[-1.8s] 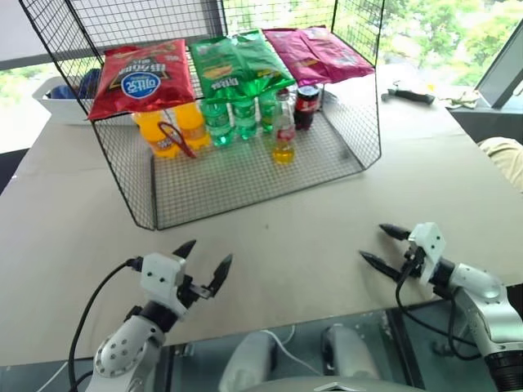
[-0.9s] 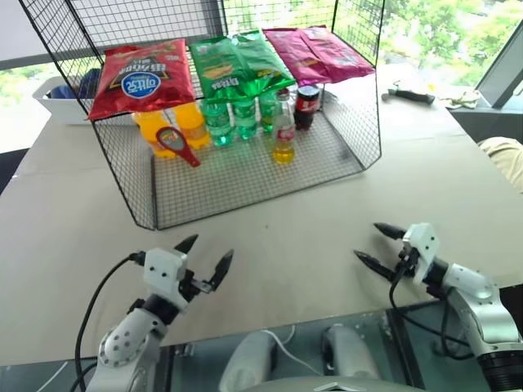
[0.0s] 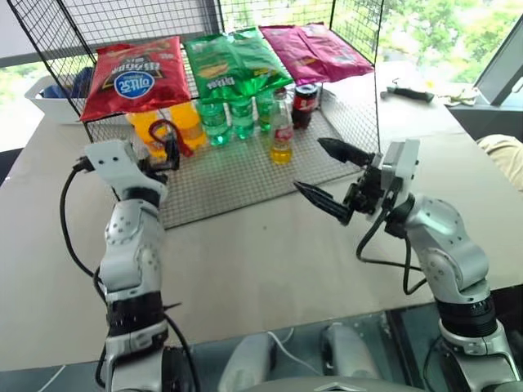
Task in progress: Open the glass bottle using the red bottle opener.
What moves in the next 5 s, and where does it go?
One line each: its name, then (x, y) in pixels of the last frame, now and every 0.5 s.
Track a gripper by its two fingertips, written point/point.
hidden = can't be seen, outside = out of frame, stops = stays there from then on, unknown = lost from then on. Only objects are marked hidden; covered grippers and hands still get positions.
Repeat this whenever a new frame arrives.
red bottle opener: (169, 137) (167, 142) (170, 145) (168, 136) (163, 137) (222, 155) (278, 176) (286, 183) (290, 185) (308, 183) (330, 172)
left gripper: (131, 137)/(170, 132) (138, 133)/(170, 128) (155, 133)/(176, 132) (169, 131)/(179, 123) (167, 127)/(174, 120) (233, 146)/(239, 142) (295, 168)/(301, 167) (304, 176)/(310, 176) (304, 179)/(311, 179) (293, 170)/(302, 175) (276, 158)/(294, 162)
right gripper: (317, 140)/(293, 181) (315, 136)/(291, 177) (315, 134)/(290, 175) (316, 139)/(292, 180) (319, 141)/(294, 182) (315, 173)/(294, 207) (293, 220)/(282, 250) (285, 217)/(280, 228) (282, 216)/(279, 220) (299, 209)/(296, 212) (320, 192)/(317, 194)

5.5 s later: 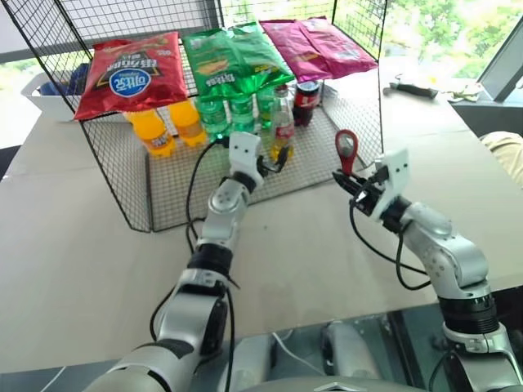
red bottle opener: (346, 154) (342, 154) (336, 156) (336, 156) (358, 134) (360, 127) (360, 127) (356, 128) (323, 144) (290, 160) (269, 170)
glass bottle with yellow drink: (282, 127) (281, 127) (280, 127) (281, 130) (267, 162) (261, 198) (261, 203) stops
red metal bottle cap: (281, 88) (279, 88) (277, 88) (278, 94) (262, 122) (254, 161) (257, 171) stops
left gripper: (257, 147)/(288, 145) (264, 137)/(292, 137) (270, 125)/(296, 125) (272, 126)/(298, 127) (261, 158)/(291, 164) (257, 191)/(285, 200) (254, 177)/(289, 198) (259, 161)/(291, 188) (257, 165)/(288, 185) (256, 168)/(285, 183) (255, 171)/(282, 181)
right gripper: (336, 171)/(333, 173) (331, 169)/(328, 171) (327, 170)/(324, 174) (327, 170)/(324, 173) (348, 150)/(343, 153) (350, 142)/(345, 145) (350, 143)/(345, 146) (346, 143)/(342, 147) (319, 149)/(316, 154) (292, 154)/(291, 160) (276, 157)/(276, 164)

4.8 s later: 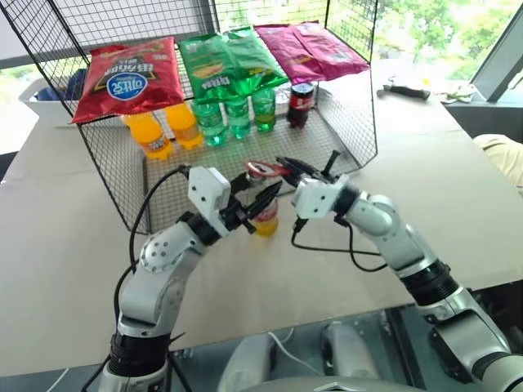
red bottle opener: (270, 170) (268, 172) (266, 174) (264, 163) (263, 151) (263, 145) (261, 157) (259, 169) (269, 161) (287, 145) (302, 159)
red metal bottle cap: (255, 173) (254, 174) (253, 174) (254, 174) (255, 174) (255, 179) (252, 204) (248, 229) (231, 244) (233, 250) hidden
left gripper: (255, 171)/(283, 181) (253, 171)/(281, 181) (252, 172)/(279, 182) (254, 172)/(280, 182) (255, 171)/(281, 181) (257, 171)/(282, 181) (257, 171)/(282, 181) (257, 171)/(283, 181) (256, 170)/(284, 185) (255, 168)/(287, 191) (246, 182)/(277, 209)
right gripper: (276, 158)/(276, 164) (274, 158)/(274, 165) (271, 160)/(271, 167) (272, 143)/(271, 149) (273, 126)/(271, 131) (273, 115)/(272, 121) (270, 129)/(269, 135) (268, 143)/(266, 149) (278, 142)/(275, 148) (295, 137)/(292, 143) (306, 161)/(302, 167)

